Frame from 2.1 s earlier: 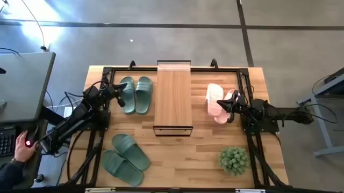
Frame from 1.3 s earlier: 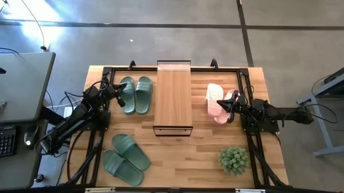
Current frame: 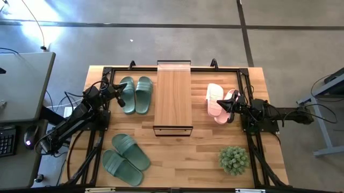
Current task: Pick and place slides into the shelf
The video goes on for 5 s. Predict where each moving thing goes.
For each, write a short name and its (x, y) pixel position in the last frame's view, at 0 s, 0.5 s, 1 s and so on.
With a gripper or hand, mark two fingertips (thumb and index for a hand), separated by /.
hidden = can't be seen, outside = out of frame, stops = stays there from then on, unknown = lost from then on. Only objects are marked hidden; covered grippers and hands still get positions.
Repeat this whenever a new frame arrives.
robot's left gripper: (127, 84)/(127, 84) (127, 84)/(127, 84) (129, 86)/(129, 86) (130, 87)/(130, 87) (110, 82)/(110, 82) (112, 83)/(112, 83) (116, 85)/(116, 85) (133, 78)/(133, 78) (144, 98)/(144, 98) (144, 105)/(144, 105) (143, 106)/(143, 106)
robot's right gripper: (217, 101)/(217, 101) (217, 101)/(217, 101) (217, 101)/(217, 101) (221, 95)/(221, 95) (230, 93)/(230, 93) (237, 90)/(236, 86) (224, 96)/(225, 91) (221, 111)/(223, 106) (222, 112)/(224, 107) (214, 122)/(215, 117) (216, 120)/(217, 112)

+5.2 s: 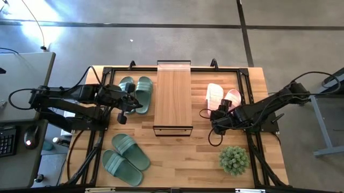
pink slide sandal: (214, 100) (214, 100) (214, 100) (215, 98) (214, 98) (212, 98) (218, 87) (224, 70) (217, 61) (195, 73) (173, 84)
robot's right gripper: (214, 119)/(216, 111) (212, 119)/(214, 111) (212, 118)/(214, 111) (213, 115)/(216, 109) (217, 107)/(218, 106) (218, 102)/(219, 101) (226, 94)/(227, 93) (242, 76)/(242, 75) (243, 67)/(243, 67) (205, 81)/(206, 81) (189, 75)/(189, 75)

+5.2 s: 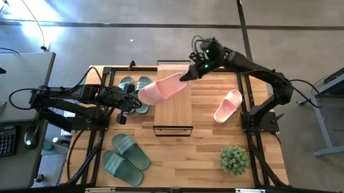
pink slide sandal: (164, 89) (155, 68) (166, 70) (174, 74) (173, 89) (170, 99) (171, 100) (171, 100) (173, 98) (177, 97) (177, 97)
robot's right gripper: (181, 79)/(181, 79) (176, 57)/(176, 57) (186, 65)/(187, 65) (193, 82)/(193, 83) (192, 91)/(192, 92) (187, 97)/(188, 97) (188, 99)/(190, 100) (189, 100)/(191, 101) (194, 95)/(196, 97) (204, 96)/(206, 97) (221, 102)/(224, 100)

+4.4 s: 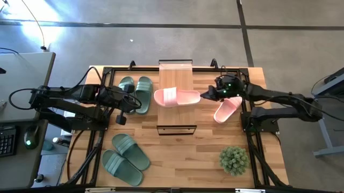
pink slide sandal: (228, 106) (228, 106) (228, 106) (228, 106) (228, 106) (228, 106) (228, 106) (228, 106) (228, 103) (223, 88) (215, 73)
robot's right gripper: (201, 95)/(203, 97) (215, 101)/(218, 100) (233, 100)/(237, 97) (231, 105)/(235, 101) (228, 105)/(232, 101) (231, 107)/(235, 103) (234, 106)/(238, 103) (234, 102)/(236, 101) (238, 99)/(238, 99) (232, 86)/(232, 86) (217, 59)/(217, 59)

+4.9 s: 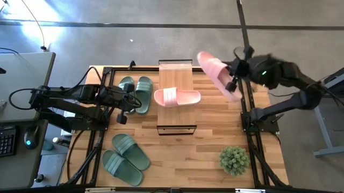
pink slide sandal: (219, 76) (198, 64) (184, 62) (179, 73) (178, 77) (178, 79) (179, 81) (174, 80) stops
hand on the right: outside outside (218, 192)/(212, 191) (195, 192)/(188, 191) (192, 192)/(185, 191) (191, 192)/(183, 191) (192, 192)/(184, 191) (190, 192)/(182, 190) (192, 192)/(183, 191) (196, 192)/(188, 191) outside
robot's left gripper: (141, 106)/(141, 106) (142, 106)/(142, 106) (142, 106)/(142, 106) (142, 101)/(142, 101) (142, 100)/(142, 100) (142, 101)/(142, 101) (142, 101)/(142, 101) (142, 100)/(142, 101) (142, 101)/(142, 101) (141, 96)/(141, 96) (146, 83)/(146, 83)
robot's right gripper: (221, 63)/(221, 63) (195, 45)/(195, 45) (177, 53)/(177, 53) (172, 68)/(172, 68) (171, 72)/(171, 72) (171, 74)/(171, 74) (172, 76)/(172, 76) (171, 76)/(169, 74) (173, 79)/(171, 76) (175, 77)/(173, 74) (184, 72)/(183, 68)

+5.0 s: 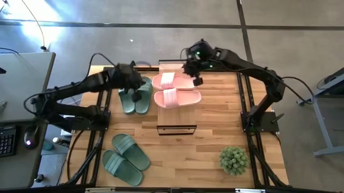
robot's left gripper: (146, 83)/(146, 83) (148, 77)/(148, 77) (151, 80)/(151, 80) (151, 82)/(151, 82) (152, 84)/(152, 84) (149, 83)/(149, 83) (144, 84)/(144, 84) (136, 91)/(136, 91) (136, 84)/(136, 88) (137, 88)/(137, 94) (138, 88)/(138, 93)
robot's right gripper: (184, 72)/(183, 68) (204, 80)/(204, 80) (204, 98)/(204, 98) (200, 100)/(200, 100) (199, 100)/(199, 100) (201, 99)/(201, 99) (202, 90)/(202, 90) (203, 87)/(203, 87) stops

